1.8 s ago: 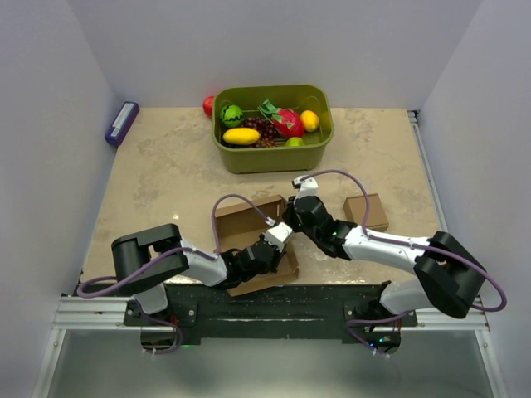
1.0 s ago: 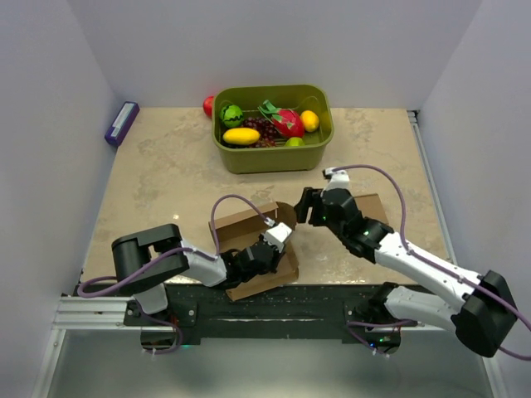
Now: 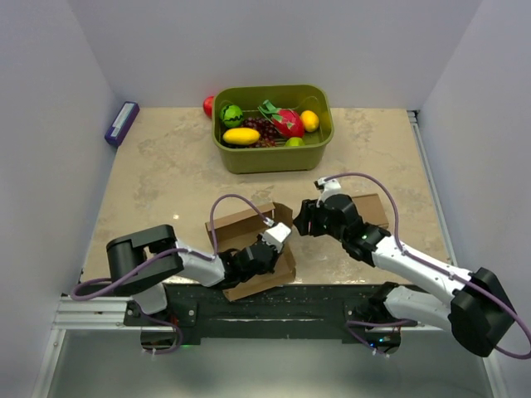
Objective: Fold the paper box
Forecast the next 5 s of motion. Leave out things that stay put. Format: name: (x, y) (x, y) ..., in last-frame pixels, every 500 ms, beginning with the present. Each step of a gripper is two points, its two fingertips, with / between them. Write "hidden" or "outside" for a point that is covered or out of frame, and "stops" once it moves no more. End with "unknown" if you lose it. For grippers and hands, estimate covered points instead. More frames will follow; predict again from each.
brown cardboard box with flaps: (251, 249) (249, 249) (250, 248) (252, 246) (251, 245) (247, 242) (243, 229) (241, 216) (240, 213) (241, 213) (242, 217)
robot's left gripper: (280, 248)/(282, 249) (277, 243)/(280, 246) (288, 253)/(291, 256) (291, 251)/(292, 252) (290, 249)/(291, 250) (277, 237)/(289, 249) (247, 209)/(269, 225) (232, 200)/(247, 223) (239, 179)/(248, 204) (252, 183)/(255, 198) (258, 184)/(258, 184)
robot's right gripper: (294, 221)/(307, 218) (289, 223)/(302, 218) (287, 220)/(294, 217) (289, 219)/(290, 219) (289, 223)/(289, 223) stops

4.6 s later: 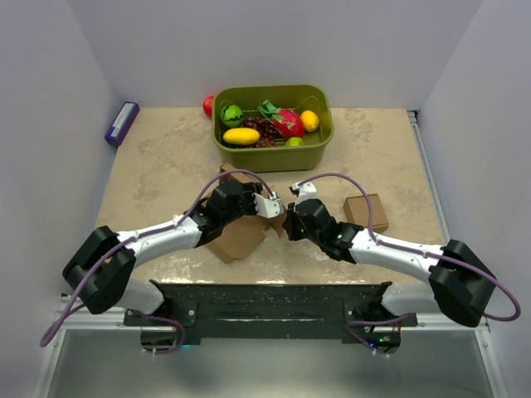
brown cardboard box with flaps: (241, 213) (243, 218) (245, 223) (246, 233) (250, 235) (247, 230) (242, 222) (242, 220) (243, 224) (242, 228) (243, 230)
robot's left gripper: (253, 183)/(255, 195) (258, 184)/(258, 184) (257, 188)/(257, 188) (252, 197)/(252, 197) (248, 197)/(248, 197) (251, 191)/(266, 204) (250, 236)/(262, 248) (262, 239)/(273, 250) (270, 238)/(280, 249) (265, 236)/(278, 250) (248, 207)/(268, 223)
robot's right gripper: (284, 224)/(284, 224) (285, 225)/(285, 225) (290, 223)/(290, 223) (293, 219)/(293, 219) (292, 212)/(292, 212) (288, 200)/(288, 200) (286, 202)/(286, 202) (284, 205)/(284, 205) (277, 209)/(277, 209) stops

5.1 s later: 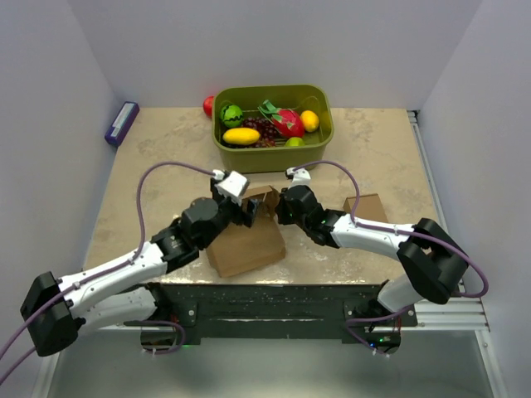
brown cardboard box with flaps: (243, 231) (242, 229) (241, 229) (235, 222) (230, 216) (229, 218) (229, 218) (227, 216) (225, 213) (222, 206) (219, 202)
robot's left gripper: (239, 187)/(261, 200) (245, 171)/(265, 185) (250, 170)/(269, 183) (250, 172)/(268, 185) (249, 174)/(266, 186) (248, 177)/(265, 190) (247, 177)/(264, 189) (243, 174)/(260, 186) stops
robot's right gripper: (276, 209)/(276, 209) (276, 209)/(276, 209) (276, 210)/(276, 210) (272, 213)/(272, 213) (265, 214)/(266, 214) (264, 213)/(277, 211) (283, 207)/(298, 204) (265, 212)/(278, 206) (258, 210)/(271, 202) (250, 207)/(265, 198) (247, 206)/(262, 198)

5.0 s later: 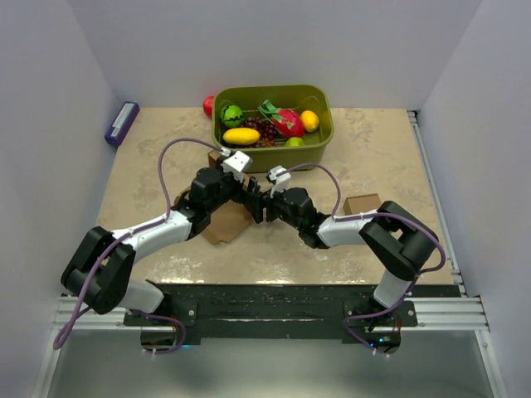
brown cardboard box with flaps: (219, 201) (219, 201) (219, 201) (215, 196) (213, 196) (206, 197) (203, 197) (204, 197) (206, 197) (215, 204) (225, 211)
robot's left gripper: (240, 173)/(259, 186) (234, 172)/(256, 184) (227, 166)/(250, 176) (216, 210)/(233, 212) (235, 228)/(243, 231) (245, 238)/(252, 241) (244, 223)/(254, 228) (227, 227)/(241, 233) (232, 226)/(244, 231) (244, 230)/(253, 234) (258, 231)/(267, 235)
robot's right gripper: (247, 206)/(262, 198) (247, 204)/(261, 196) (247, 206)/(260, 198) (246, 205)/(259, 198) (244, 203)/(257, 196) (241, 198)/(254, 191) (240, 195)/(253, 188) (240, 195)/(253, 188) (239, 196)/(252, 189) (242, 192)/(253, 186) (254, 191)/(258, 189)

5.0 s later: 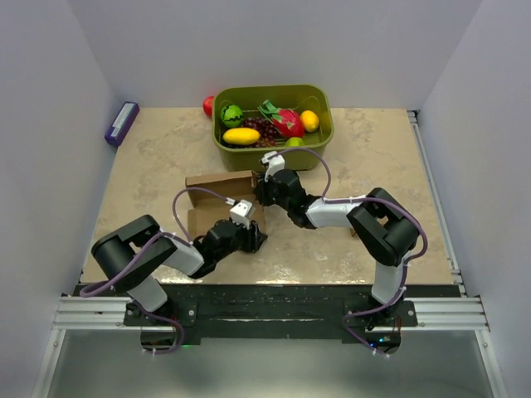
brown cardboard box with flaps: (225, 211) (227, 218) (222, 220) (223, 221) stops
robot's left gripper: (258, 231)/(267, 235) (268, 230)/(277, 234) (263, 231)/(277, 239) (248, 225)/(266, 237) (210, 180)/(234, 195) (203, 187)/(224, 204) (201, 191)/(219, 206) (201, 190)/(218, 204) stops
robot's right gripper: (254, 191)/(258, 189) (255, 195)/(259, 193) (255, 198)/(259, 196) (257, 199)/(261, 197) (259, 200)/(263, 199) (262, 201)/(266, 200) (260, 202)/(264, 201) (259, 201)/(267, 198) (255, 194)/(263, 191) (254, 191)/(255, 190) (249, 192)/(249, 192)

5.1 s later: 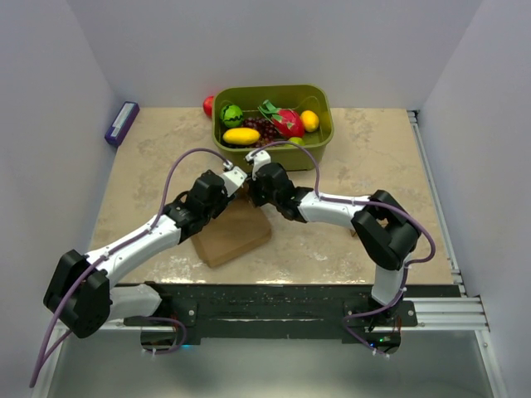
brown cardboard box with flaps: (227, 221) (228, 221) (230, 221) (231, 221) (231, 221) (231, 221) (232, 220) (234, 220) (235, 219) stops
robot's right gripper: (249, 192)/(249, 192) (248, 193)/(249, 193) (260, 180)/(275, 175) (268, 186)/(279, 182) (256, 190)/(265, 185) (252, 197)/(259, 191) (250, 195)/(256, 189) (246, 188)/(251, 183) (246, 184)/(249, 181) (245, 179)/(247, 178) (247, 179)/(248, 178)

